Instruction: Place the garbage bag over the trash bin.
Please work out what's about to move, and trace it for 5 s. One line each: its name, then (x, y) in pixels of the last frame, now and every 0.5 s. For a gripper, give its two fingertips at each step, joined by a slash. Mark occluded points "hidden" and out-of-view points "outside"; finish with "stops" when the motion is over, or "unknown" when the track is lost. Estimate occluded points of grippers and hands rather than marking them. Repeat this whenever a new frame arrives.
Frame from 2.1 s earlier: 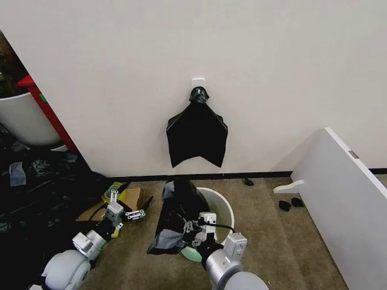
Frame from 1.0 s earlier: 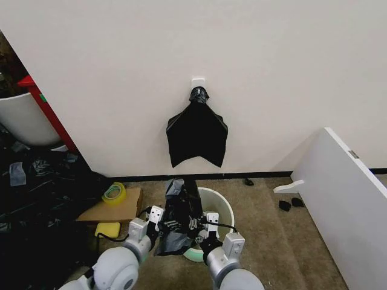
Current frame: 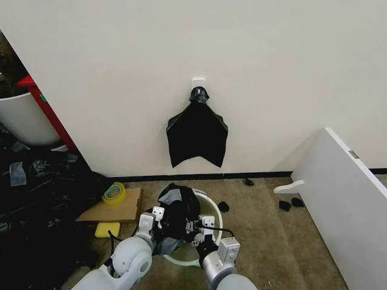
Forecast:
black garbage bag: (175, 218) (181, 202) (186, 188) (186, 181) (178, 183) (173, 173) (176, 172) (180, 170) (180, 170) (179, 172) (178, 174)
white trash bin: (188, 227) (186, 221) (183, 211) (178, 189) (175, 182) (171, 172) (174, 171) stops
robot's left gripper: (163, 217)/(172, 219) (156, 204)/(156, 204) (165, 189)/(165, 189) (150, 167)/(150, 167) (142, 163)/(143, 163) (140, 167)/(140, 167) (145, 170)/(145, 170) stops
robot's right gripper: (185, 213)/(185, 213) (197, 193)/(197, 193) (227, 175)/(227, 175) (224, 199)/(224, 199) (208, 216)/(206, 215) (213, 219)/(198, 223) (196, 209)/(175, 216) (195, 198)/(182, 201) (189, 203)/(186, 204) (191, 203)/(185, 206) (197, 210)/(182, 214)

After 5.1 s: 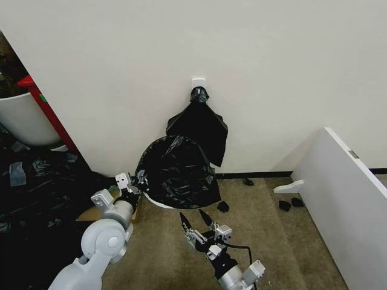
black garbage bag: (178, 174) (178, 173) (178, 172) (178, 167) (178, 168) (181, 177) (190, 184) (197, 186) (201, 193) stops
white trash bin: (177, 173) (177, 172) (178, 172) (179, 163) (178, 164) (181, 173) (190, 182) (197, 185) (201, 192) (203, 194) (203, 195)
robot's left gripper: (147, 172)/(147, 172) (147, 172)/(147, 171) (150, 171)/(150, 171) (151, 164)/(151, 164) (148, 163)/(148, 163) (151, 170)/(151, 170) (160, 172)/(161, 172) (169, 173)/(169, 173) (175, 179)/(175, 179) stops
robot's right gripper: (198, 211)/(182, 215) (193, 205)/(188, 205) (186, 206)/(186, 206) (182, 218)/(182, 218) (206, 199)/(205, 199) (239, 187)/(225, 183) (204, 185)/(196, 186) (203, 183)/(203, 183) (209, 171)/(209, 171) (212, 172)/(212, 172) (204, 193)/(203, 193)

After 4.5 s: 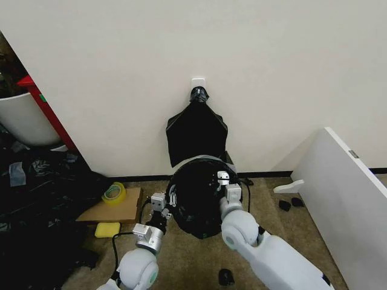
black garbage bag: (203, 195) (203, 195) (202, 196) (202, 198) (202, 199) (199, 198) (199, 197) (198, 198) (189, 196) (187, 202) (191, 204)
white trash bin: (203, 194) (203, 195) (202, 196) (202, 197) (202, 198) (199, 196) (199, 196) (198, 196) (189, 193) (187, 199) (191, 200)
robot's left gripper: (173, 182)/(174, 182) (176, 181)/(176, 181) (174, 180)/(174, 181) (172, 178)/(172, 178) (173, 179)/(173, 179) (170, 179)/(170, 179) (170, 177)/(170, 177) (170, 179)/(170, 179) (159, 179)/(159, 179) (157, 183)/(157, 183) (163, 182)/(163, 182)
robot's right gripper: (212, 172)/(212, 172) (204, 193)/(203, 193) (207, 177)/(207, 177) (193, 199)/(193, 199) (205, 188)/(205, 188) (198, 173)/(198, 173) (197, 193)/(197, 193) (202, 180)/(202, 180) (180, 171)/(169, 179) (222, 146)/(203, 167) (230, 151)/(216, 170)

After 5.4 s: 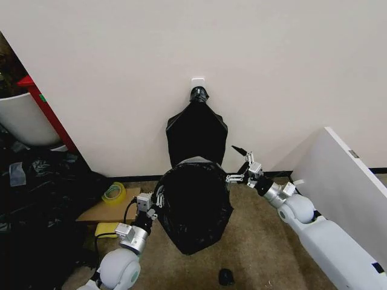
black garbage bag: (193, 204) (195, 204) (195, 204) (186, 196) (178, 188) (170, 180) (156, 173) (162, 173) (165, 174) (166, 176) (171, 177)
white trash bin: (192, 201) (195, 201) (195, 201) (189, 195) (183, 189) (177, 184) (172, 177) (178, 177) (179, 179) (180, 180) (183, 181)
robot's left gripper: (164, 182)/(164, 182) (167, 183)/(168, 183) (166, 182)/(167, 182) (170, 184)/(170, 184) (168, 181)/(168, 182) (150, 195)/(150, 195) (142, 193)/(142, 193) (151, 193)/(151, 193) (153, 195)/(153, 194) (156, 196)/(156, 196) (158, 195)/(158, 195)
robot's right gripper: (231, 148)/(216, 166) (237, 145)/(222, 160) (242, 139)/(228, 153) (226, 147)/(215, 165) (231, 141)/(217, 156) (250, 147)/(225, 159) (214, 187)/(195, 207) (206, 175)/(185, 188) (198, 166)/(175, 183) (186, 169)/(171, 176) (179, 170)/(178, 171)

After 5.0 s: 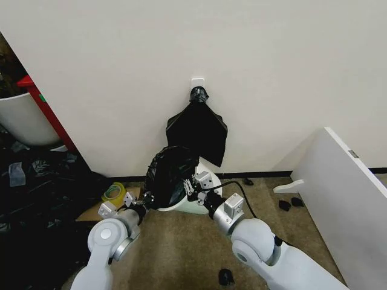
black garbage bag: (171, 177) (169, 176) (168, 176) (166, 174) (169, 174) (168, 173) (166, 172) (165, 170) stops
white trash bin: (183, 181) (182, 181) (181, 180) (179, 179) (178, 179) (178, 177) (177, 175) (176, 173) (175, 172) (175, 171) (172, 169)
robot's left gripper: (158, 195)/(158, 195) (157, 196)/(158, 196) (154, 195)/(154, 195) (153, 192)/(153, 192) (155, 192)/(155, 192) (156, 192)/(156, 192) (153, 191)/(153, 190) (153, 189)/(153, 189) (151, 188)/(151, 188) (151, 187)/(151, 187) (148, 186)/(148, 185)
robot's right gripper: (179, 170)/(178, 171) (169, 162)/(169, 163) (185, 168)/(185, 168) (189, 182)/(188, 183) (189, 183)/(175, 192) (184, 180)/(165, 192) (178, 186)/(171, 190) (175, 187)/(175, 187) (170, 191)/(170, 191) (161, 181)/(161, 181) (186, 191)/(181, 193)

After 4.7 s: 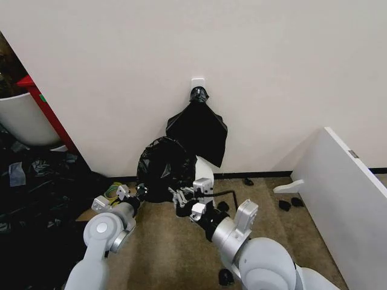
black garbage bag: (167, 171) (162, 167) (157, 163) (157, 164) (156, 164) (156, 164) (159, 163) (162, 160) (168, 168) (175, 187) (187, 217)
white trash bin: (175, 171) (171, 167) (168, 163) (168, 164) (169, 164) (169, 163) (169, 160) (167, 158) (171, 166) (176, 186) (187, 216)
robot's left gripper: (150, 187)/(150, 187) (146, 183)/(146, 183) (142, 181)/(142, 181) (143, 182)/(143, 182) (143, 182)/(143, 181) (145, 180)/(145, 180) (144, 179)/(144, 178) (144, 179)/(144, 179) (147, 179)/(148, 179) (151, 195)/(151, 195) (165, 214)/(165, 214)
robot's right gripper: (166, 181)/(166, 181) (189, 195)/(177, 200) (188, 198)/(165, 206) (179, 188)/(168, 194) (171, 192)/(171, 192) (160, 208)/(160, 208) (193, 187)/(193, 188) (211, 177)/(209, 178) (249, 171)/(233, 169) (231, 160)/(202, 171) (223, 160)/(194, 173)

